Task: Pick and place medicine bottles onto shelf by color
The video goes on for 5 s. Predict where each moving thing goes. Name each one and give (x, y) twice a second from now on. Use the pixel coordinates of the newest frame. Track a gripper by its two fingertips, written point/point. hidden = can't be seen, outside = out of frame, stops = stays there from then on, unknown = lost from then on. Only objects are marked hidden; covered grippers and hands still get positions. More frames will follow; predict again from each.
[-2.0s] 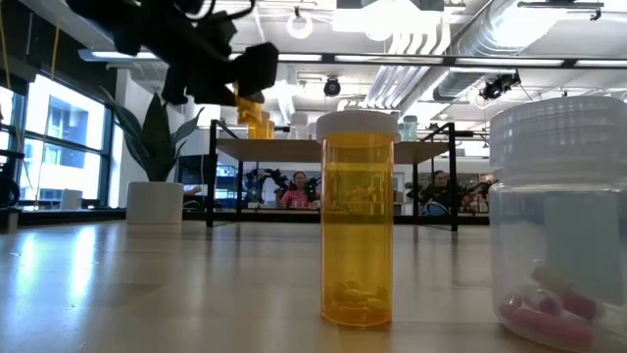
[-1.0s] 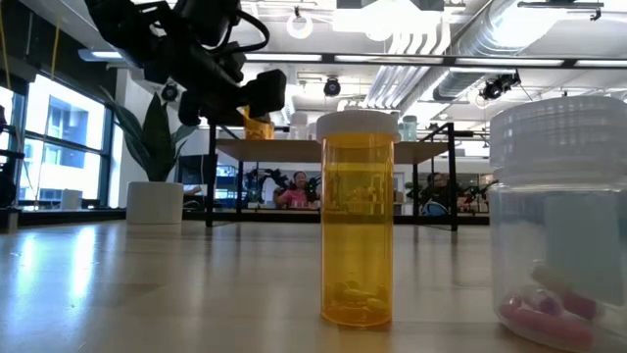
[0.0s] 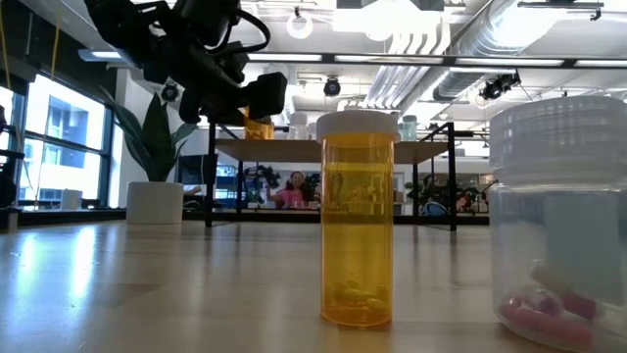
robot's left gripper: (250, 124)/(268, 123) (246, 124)/(264, 122) (245, 124)/(264, 122) (242, 123)/(265, 122) (247, 109)/(270, 109) (241, 106)/(265, 106) (240, 97)/(264, 97) (237, 55)/(259, 55) (247, 52)/(259, 43) (217, 104)/(226, 94) (220, 102)/(219, 95)
robot's right gripper: outside outside outside outside outside outside outside outside outside/(357, 13) (305, 26)/(310, 39) (265, 67)/(279, 75)

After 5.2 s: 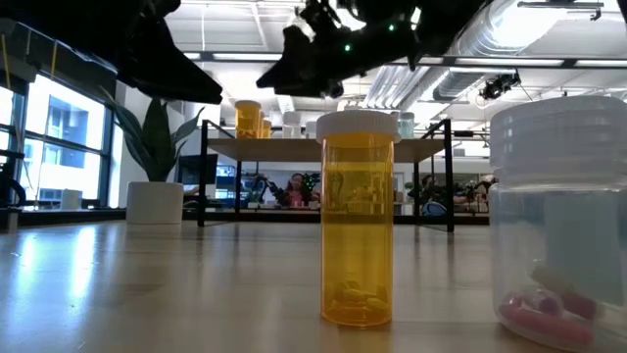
robot's right gripper: (259, 81)/(274, 89) (247, 77)/(262, 86) (249, 96)/(265, 104) (247, 108)/(263, 115) (243, 100)/(259, 109) (243, 96)/(257, 104) (250, 92)/(263, 101) (296, 49)/(301, 66) (377, 43)/(364, 72) outside/(409, 30) outside/(453, 22)

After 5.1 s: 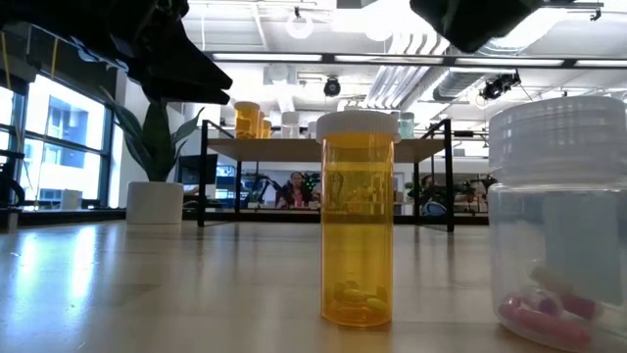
clear jar with pink pills: (565, 224) (565, 224) (565, 224) (520, 189) (406, 101) (313, 37) (306, 66) (299, 95) (293, 118) stops
robot's left gripper: (229, 100)/(232, 87) (229, 100)/(232, 85) (229, 100)/(232, 85) (229, 101)/(232, 86) (229, 100)/(233, 84) (230, 98)/(232, 86) (231, 97)/(231, 90) (227, 105)/(226, 99) stops
robot's right gripper: outside/(465, 41) outside/(469, 131) (623, 135)/(464, 171) (578, 154)/(500, 171) outside/(425, 21) (310, 24)/(314, 33) (309, 36)/(314, 43) (306, 70)/(313, 76) (289, 104)/(295, 110) stops

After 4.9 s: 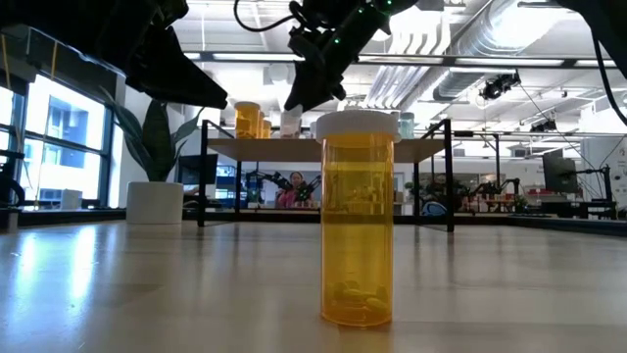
robot's right gripper: (287, 107)/(293, 112) (284, 105)/(290, 109) (283, 104)/(293, 111) (281, 85)/(291, 94) (278, 29)/(289, 36) (281, 66)/(291, 72) (272, 107)/(282, 110) (279, 112)/(289, 114) (286, 117)/(297, 117) (300, 97)/(311, 96) (326, 111)/(339, 109)

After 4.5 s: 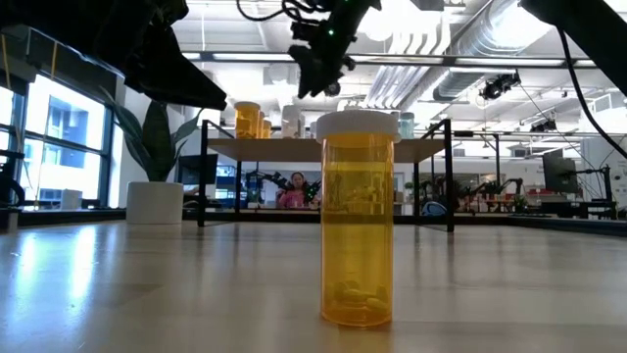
robot's right gripper: (300, 97)/(311, 96) (326, 111)/(339, 109) (332, 131)/(344, 128) (323, 132)/(336, 131) (313, 131)/(325, 130) (313, 125)/(325, 124) (321, 88)/(331, 92) (340, 77)/(343, 88) (369, 92)/(365, 107) (397, 96)/(376, 121) outside/(343, 6)

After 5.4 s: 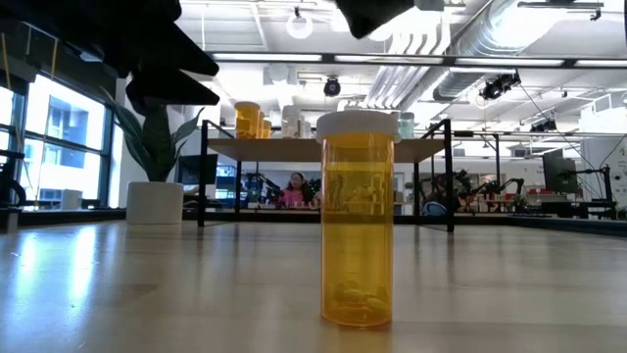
slim amber bottle with white cap: (358, 218) (358, 218) (358, 217) (361, 215) (334, 91) hidden hidden (377, 43) (360, 95) (361, 124) (361, 125)
robot's left gripper: (219, 100)/(218, 75) (212, 95)/(208, 66) stops
robot's right gripper: outside (360, 26)/(298, 78) (380, 172)/(311, 183) (369, 190)/(333, 194) (358, 31)/(326, 57) outside outside (372, 32)/(377, 36) (352, 86)/(358, 89) (352, 115)/(359, 117) (353, 118)/(360, 119)

